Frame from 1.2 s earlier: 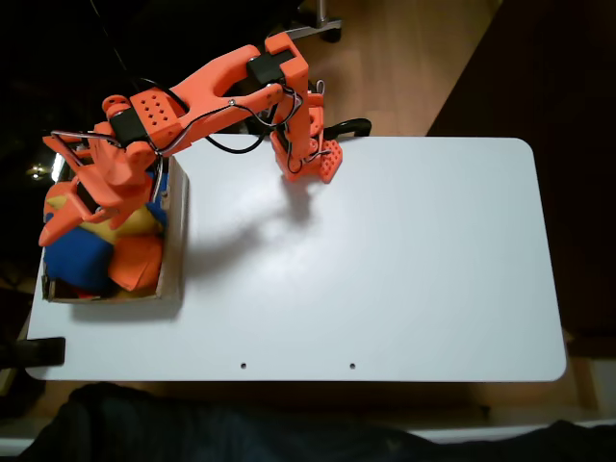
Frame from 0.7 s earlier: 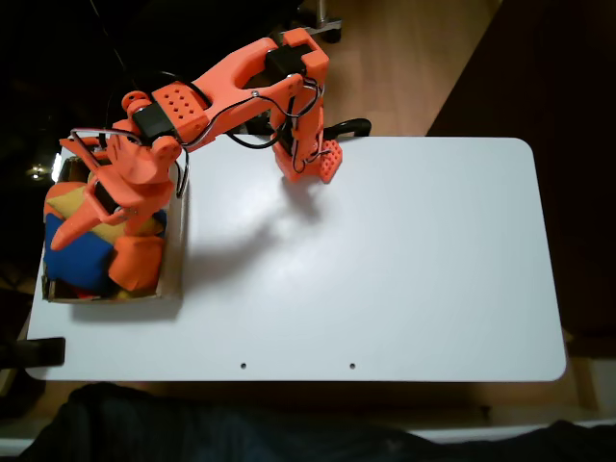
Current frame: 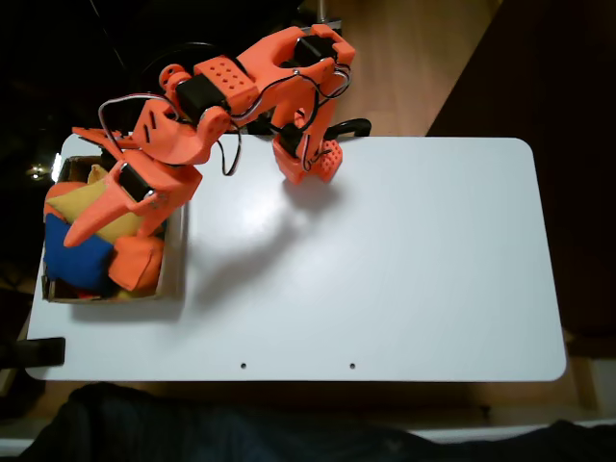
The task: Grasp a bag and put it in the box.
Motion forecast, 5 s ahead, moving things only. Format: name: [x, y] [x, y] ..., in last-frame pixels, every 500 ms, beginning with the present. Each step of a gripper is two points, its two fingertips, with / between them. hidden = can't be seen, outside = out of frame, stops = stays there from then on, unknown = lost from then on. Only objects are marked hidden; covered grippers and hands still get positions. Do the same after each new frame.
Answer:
gripper: [140, 239]/[68, 252] [181, 240]/[121, 251] [230, 244]/[194, 254] [276, 247]/[263, 256] [301, 250]/[298, 258] [308, 251]/[309, 252] [307, 249]/[307, 249] [308, 240]/[308, 240] [308, 233]/[308, 233] stops

